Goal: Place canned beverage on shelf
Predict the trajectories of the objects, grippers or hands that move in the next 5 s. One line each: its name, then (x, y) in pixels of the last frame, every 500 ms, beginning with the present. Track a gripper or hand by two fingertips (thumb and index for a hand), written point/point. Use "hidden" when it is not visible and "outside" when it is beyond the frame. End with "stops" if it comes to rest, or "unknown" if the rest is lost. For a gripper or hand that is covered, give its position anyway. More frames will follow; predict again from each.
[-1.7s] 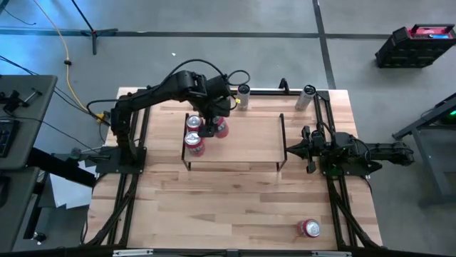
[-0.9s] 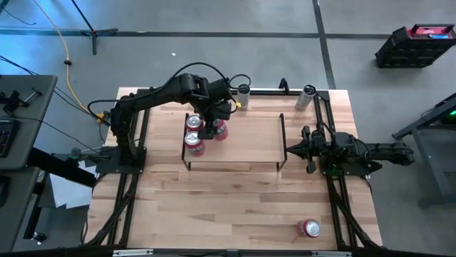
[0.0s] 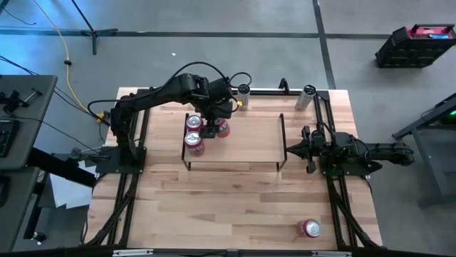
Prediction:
human hand: outside outside outside outside outside outside outside outside (240, 229)/(247, 201) (245, 226)/(253, 200) (249, 239)/(258, 225)

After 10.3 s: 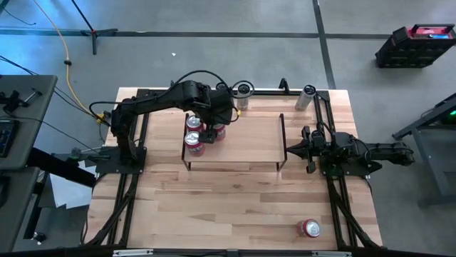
robot's left gripper: (219, 118)/(216, 134) (219, 117)/(216, 135) (218, 114)/(215, 133) (218, 112)/(215, 132) (238, 102)/(239, 123) (244, 119)/(245, 125) (239, 122)/(239, 123) (233, 118)/(233, 118) (229, 121)/(229, 121) stops

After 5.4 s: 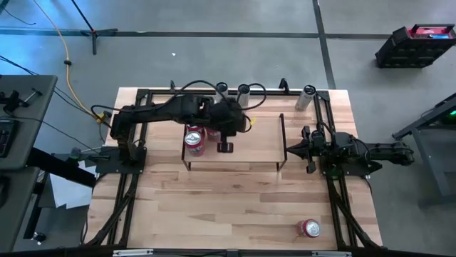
robot's left gripper: (240, 128)/(240, 128) (254, 165)/(254, 165) (239, 201)/(239, 201) (235, 216)/(235, 216) (244, 218)/(244, 218) (247, 221)/(247, 221) (246, 225)/(246, 225) (237, 240)/(237, 240) (241, 248)/(241, 248) (242, 249)/(242, 249) (244, 245)/(244, 245)
robot's right gripper: (286, 149)/(286, 149) (286, 149)/(286, 149) (286, 149)/(286, 149) (286, 149)/(286, 149) (288, 145)/(288, 145) (296, 157)/(296, 157) (287, 206)/(287, 206) (290, 233)/(290, 233) (304, 244)/(302, 230) (314, 253)/(311, 231) (314, 240)/(314, 219)

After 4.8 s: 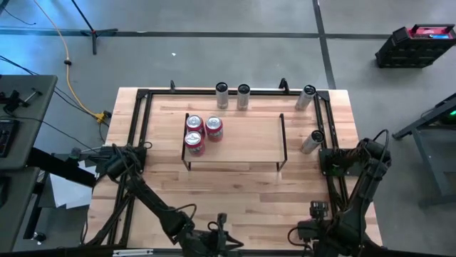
red soda can: hidden hidden (309, 228) (307, 228) (304, 226) (299, 225) hidden hidden hidden hidden hidden
robot's left gripper: (243, 246)/(243, 246) (245, 244)/(245, 244) (244, 245)/(244, 245) (244, 246)/(244, 246) (244, 249)/(244, 249) (244, 249)/(244, 249) (240, 254)/(240, 255) outside (204, 255)/(204, 255) outside (202, 252)/(202, 255)
robot's right gripper: (315, 241)/(313, 220) (308, 238)/(312, 218) (306, 238)/(315, 221) (305, 234)/(318, 221) (299, 236)/(311, 226) (300, 237)/(310, 227) (274, 225)/(279, 210) (254, 207)/(251, 192) (247, 205)/(237, 194) (248, 207)/(235, 196) (252, 208)/(240, 194)

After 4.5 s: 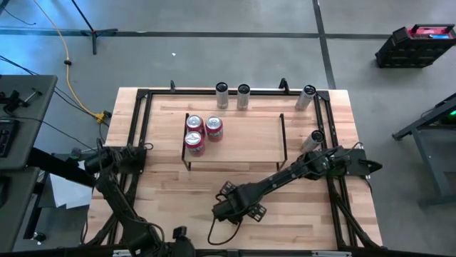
robot's left gripper: outside (202, 252)/(202, 255) (208, 245)/(208, 249) (215, 233)/(215, 237) (216, 233)/(216, 237) (214, 235)/(214, 239) (214, 235)/(214, 239) (214, 235)/(215, 239) (216, 232)/(216, 236) (216, 215)/(217, 219) (214, 208)/(215, 211)
robot's right gripper: (248, 207)/(235, 196) (252, 208)/(240, 194) (258, 207)/(253, 188) (246, 213)/(253, 196) (240, 207)/(248, 190) (241, 210)/(247, 193) (244, 212)/(247, 195) (245, 210)/(247, 196) (243, 182)/(245, 167) (240, 155)/(241, 141) (240, 154)/(240, 140)

